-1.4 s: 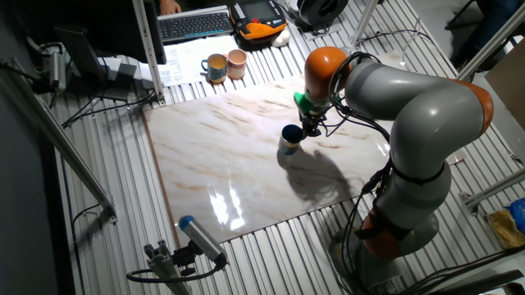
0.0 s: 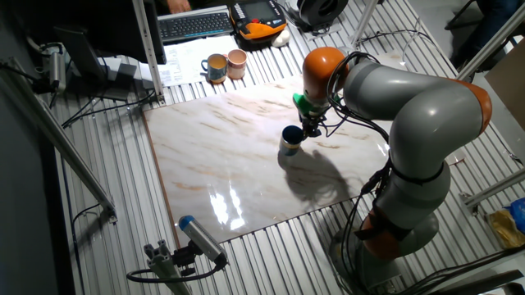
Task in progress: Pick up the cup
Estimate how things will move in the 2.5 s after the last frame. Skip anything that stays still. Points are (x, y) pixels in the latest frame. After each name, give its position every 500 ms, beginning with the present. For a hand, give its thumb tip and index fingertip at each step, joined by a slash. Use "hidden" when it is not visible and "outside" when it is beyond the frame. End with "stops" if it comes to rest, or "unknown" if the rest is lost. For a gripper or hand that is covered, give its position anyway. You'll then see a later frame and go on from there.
human hand: (193, 8)/(187, 11) (196, 4)/(194, 9) (197, 3)/(194, 8) (198, 3)/(194, 7) (199, 3)/(194, 8) (207, 4)/(203, 9)

